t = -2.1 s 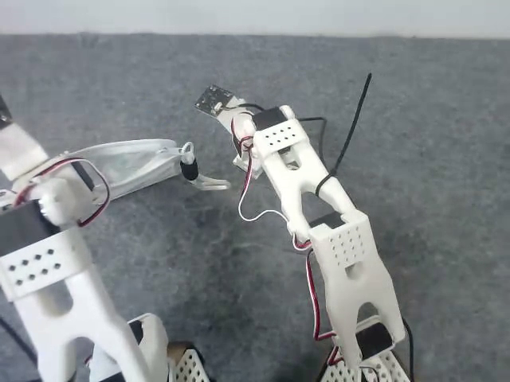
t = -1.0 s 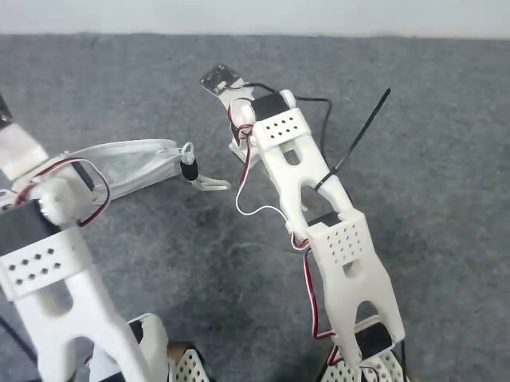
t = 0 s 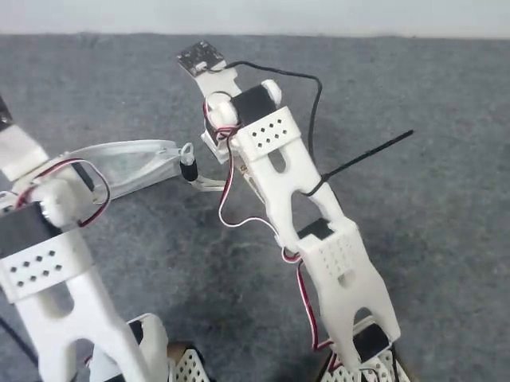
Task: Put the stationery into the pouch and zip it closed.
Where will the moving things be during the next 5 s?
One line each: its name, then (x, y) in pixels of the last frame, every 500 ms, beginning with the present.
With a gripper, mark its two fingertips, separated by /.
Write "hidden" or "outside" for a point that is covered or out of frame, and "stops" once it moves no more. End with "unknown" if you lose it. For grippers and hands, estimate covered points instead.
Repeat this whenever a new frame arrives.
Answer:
translucent zip pouch: (121, 170) (121, 170) (130, 169) (155, 166) (162, 163) (133, 166) (89, 173) (88, 173) stops
beige wooden pen: (252, 181) hidden hidden hidden (232, 320) (231, 323) (231, 323) (231, 323) (231, 322) (232, 315) (237, 300)
left gripper: (94, 189)/(99, 183) (94, 189)/(99, 183) (101, 186)/(106, 180) (128, 178)/(132, 172) (138, 175)/(142, 169) (108, 182)/(112, 175) (65, 195)/(69, 189) (64, 196)/(68, 189) stops
right gripper: (232, 156)/(239, 150) (206, 183)/(213, 176) (209, 180)/(216, 173) (218, 181)/(227, 173) (230, 183)/(239, 173) (234, 208)/(244, 195) (236, 270)/(246, 249) (229, 316)/(233, 292) (221, 327)/(224, 307) (216, 317)/(218, 303) (217, 299)/(220, 291)

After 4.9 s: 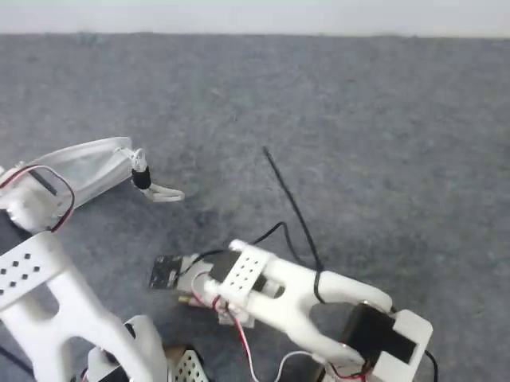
translucent zip pouch: (84, 174) (84, 174) (84, 174) (84, 174) (84, 174) (87, 173) (104, 168) (143, 157) (163, 157) stops
beige wooden pen: (233, 309) (255, 266) (265, 244) (262, 243) (261, 243) (270, 244) (279, 234) (263, 201) (233, 158) (208, 138) (182, 125)
left gripper: (61, 197)/(65, 190) (61, 197)/(65, 190) (61, 197)/(65, 190) (61, 197)/(65, 190) (61, 197)/(65, 190) (64, 195)/(68, 189) (81, 186)/(85, 180) (117, 173)/(121, 166) (134, 170)/(138, 164) stops
right gripper: (212, 309)/(214, 301) (237, 261)/(242, 253) (249, 234)/(257, 228) (241, 226)/(248, 219) (235, 219)/(242, 213) (243, 218)/(251, 212) (255, 209)/(265, 202) (245, 189)/(256, 182) (218, 154)/(233, 146) (194, 135)/(215, 125) (169, 123)/(193, 111)

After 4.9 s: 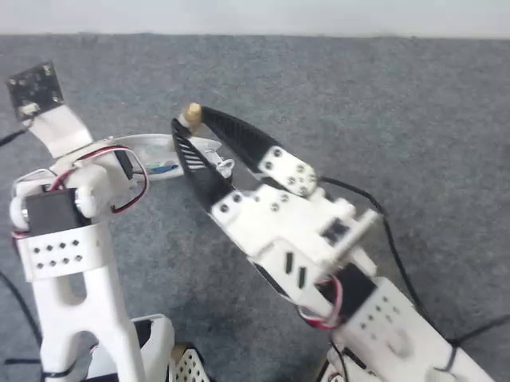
beige wooden pen: (188, 123) (159, 134) (159, 169) stops
right gripper: (175, 120)/(201, 108) (147, 132)/(163, 122) (159, 127)/(183, 109) (167, 133)/(190, 114) (192, 166)/(215, 146) (208, 190)/(231, 169) (207, 185)/(232, 167) (211, 185)/(234, 168) (215, 185)/(237, 169) (212, 182)/(234, 166) (210, 181)/(232, 166)

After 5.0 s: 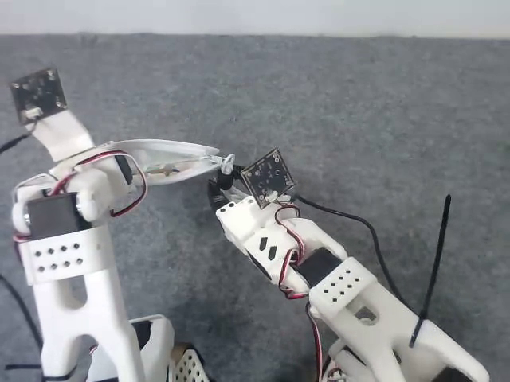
translucent zip pouch: (161, 162) (161, 162) (161, 165) (169, 168) (187, 174) (239, 192) (263, 191) (273, 174) (283, 167) (292, 164) (301, 162)
beige wooden pen: (162, 170) (162, 170) (162, 172) hidden hidden hidden hidden (251, 162) hidden hidden hidden
left gripper: (133, 174)/(137, 168) (133, 174)/(137, 168) (133, 174)/(137, 168) (146, 160)/(151, 154) (167, 146)/(177, 145) (202, 151)/(235, 167) (195, 152)/(247, 184) (175, 157)/(222, 191) (188, 160)/(230, 192) (224, 162)/(259, 190) (259, 163)/(288, 188)
right gripper: (210, 181)/(232, 166) (208, 179)/(226, 168) (214, 189)/(227, 178) (213, 225)/(224, 212) (211, 260)/(220, 243) (211, 264)/(222, 246) (222, 252)/(235, 233) (249, 223)/(266, 206) (266, 211)/(285, 195) (277, 210)/(295, 193) (288, 208)/(306, 191)

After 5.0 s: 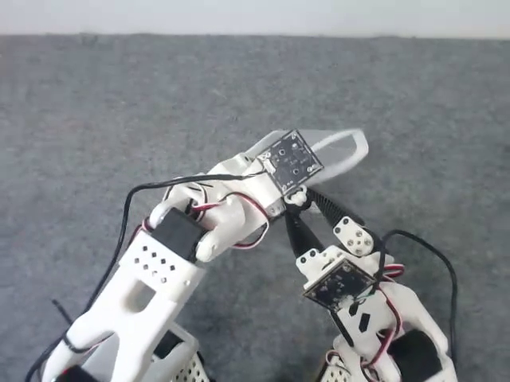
translucent zip pouch: (301, 162) (300, 150) (298, 138) (296, 129) (297, 128) (299, 128) (300, 130) (298, 132) (303, 153) (298, 169) (292, 218)
left gripper: (259, 163)/(288, 188) (264, 161)/(285, 178) (269, 159)/(282, 169) (273, 157)/(279, 161) (273, 156)/(279, 161) (274, 157)/(280, 161) (271, 158)/(280, 165) (263, 158)/(277, 172) (249, 167)/(281, 197) (226, 177)/(273, 213) (156, 180)/(217, 196)
right gripper: (288, 208)/(306, 191) (293, 185)/(310, 171) (299, 162)/(315, 152) (306, 140)/(321, 133) (326, 123)/(340, 117) (349, 102)/(365, 95) (365, 93)/(383, 87) (377, 107)/(401, 103) (386, 120)/(409, 118) (390, 141)/(406, 141) (383, 174)/(394, 174)

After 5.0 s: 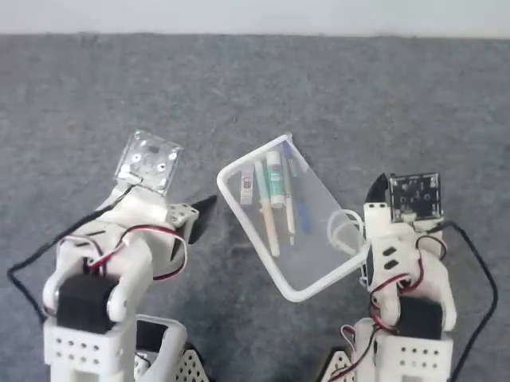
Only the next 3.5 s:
left gripper: (156, 180)/(217, 196) (132, 196)/(193, 205) (131, 215)/(186, 219) (145, 228)/(193, 231) (149, 236)/(196, 241) stops
right gripper: (383, 174)/(394, 174) (381, 183)/(390, 184) (371, 216)/(380, 215) (364, 236)/(373, 234) (369, 245)/(378, 244) (377, 249)/(386, 248) stops

